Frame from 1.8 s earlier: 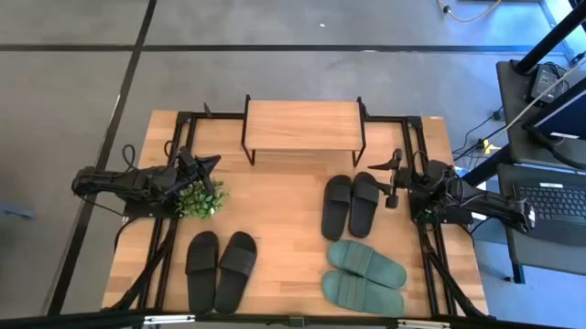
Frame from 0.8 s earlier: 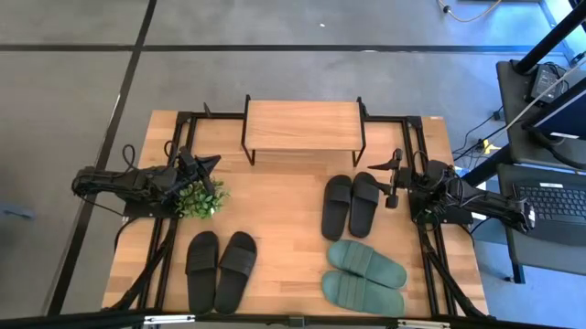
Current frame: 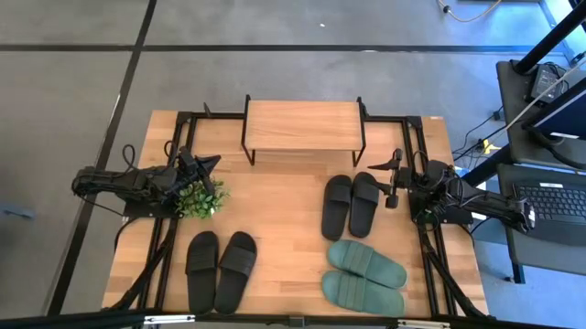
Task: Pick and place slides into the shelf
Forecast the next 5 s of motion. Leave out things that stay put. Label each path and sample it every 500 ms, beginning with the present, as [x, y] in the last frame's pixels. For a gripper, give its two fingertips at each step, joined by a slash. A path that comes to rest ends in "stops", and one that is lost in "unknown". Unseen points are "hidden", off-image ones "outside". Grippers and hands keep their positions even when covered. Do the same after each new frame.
robot's right gripper: [366, 179]/[368, 168] [366, 179]/[368, 168] [367, 178]/[368, 166] [369, 174]/[371, 162] [370, 173]/[371, 162] [369, 174]/[371, 162] [370, 174]/[371, 162] [370, 174]/[371, 162] [370, 173]/[371, 162] [373, 171]/[374, 159] [381, 161]/[383, 147]

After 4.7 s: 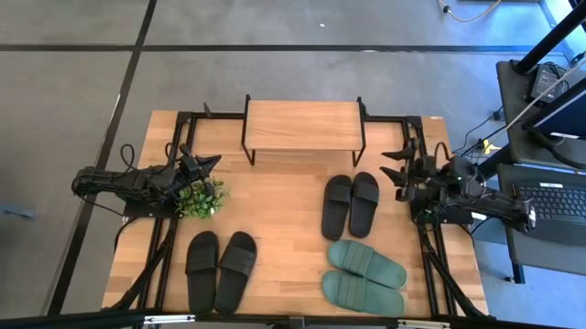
robot's right gripper: [380, 166]/[382, 153] [367, 159]/[368, 144] [337, 183]/[335, 169] [354, 204]/[355, 192] [371, 210]/[373, 202] [374, 210]/[376, 203] [371, 212]/[373, 204] [370, 212]/[371, 204] [368, 213]/[368, 205] [365, 218]/[365, 203] [365, 227]/[367, 210]

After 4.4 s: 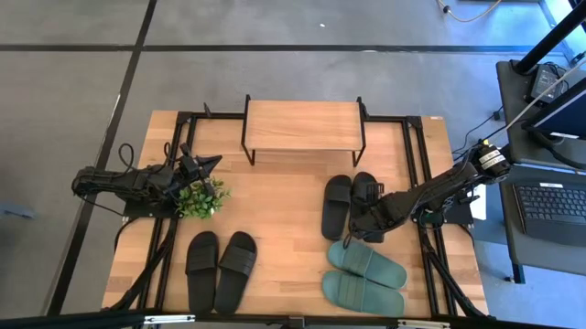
black slide sandal: [363, 205] [363, 205] [363, 205] [363, 205] [363, 205] [364, 205] [365, 203] [365, 203] [357, 206] [346, 203] [339, 189]
robot's right gripper: [365, 217]/[365, 204] [365, 227]/[367, 209] [358, 223]/[362, 207] [362, 210]/[364, 195] [368, 205]/[371, 192] [368, 200]/[373, 187] [369, 198]/[372, 190] [369, 195]/[369, 194] [370, 195]/[370, 195] [338, 186]/[338, 186] [333, 174]/[333, 174]

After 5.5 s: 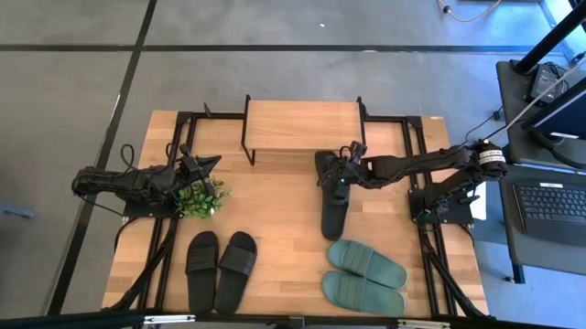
black slide sandal: [332, 175] [335, 174] [336, 173] [337, 173] [338, 173] [339, 174] [340, 170] [340, 161] [340, 160] [339, 154] [338, 150]
robot's right gripper: [337, 163]/[337, 163] [340, 162]/[340, 161] [340, 164]/[342, 160] [338, 169]/[342, 160] [333, 184]/[337, 172] [335, 212]/[336, 201] [335, 198]/[337, 187] [334, 187]/[336, 177] [336, 188]/[337, 177] [337, 181]/[339, 171] [338, 181]/[340, 171]

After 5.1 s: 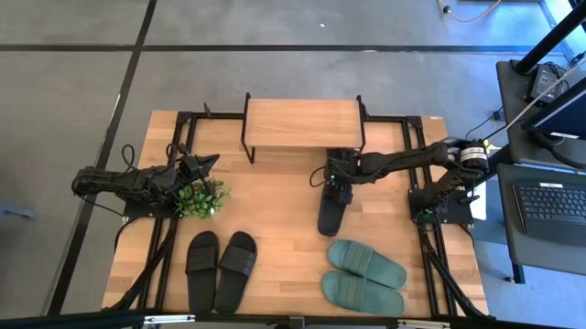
black slide sandal: [333, 203] [334, 203] [335, 203] [335, 204] [335, 204] [335, 204] [335, 204] [335, 204] [334, 211] [329, 217] [319, 221]
robot's right gripper: [338, 181]/[341, 170] [339, 174]/[342, 164] [336, 181]/[339, 171] [331, 207]/[333, 195] [336, 208]/[338, 197] [335, 199]/[338, 188] [336, 195]/[338, 188] [336, 193]/[336, 193] [333, 198]/[333, 198] [329, 204]/[329, 204] [318, 211]/[318, 211]

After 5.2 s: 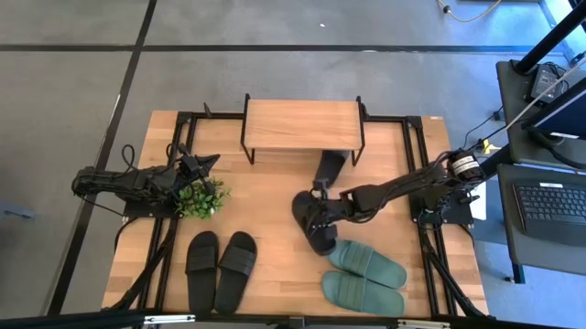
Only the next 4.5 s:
black slide sandal: [334, 160] [334, 160] [334, 160] [334, 160] [334, 160] [334, 160] [335, 159] [336, 157] [338, 155] [342, 149]
black slide sandal: [314, 222] [310, 214] [311, 216] [307, 212] stops
robot's right gripper: [308, 207]/[308, 207] [303, 202]/[303, 201] [306, 203]/[305, 201] [304, 208]/[303, 199] [316, 209]/[315, 198] [323, 191]/[324, 182] [322, 190]/[323, 180] [323, 188]/[323, 182] [329, 182]/[329, 181] [341, 180]/[341, 180]

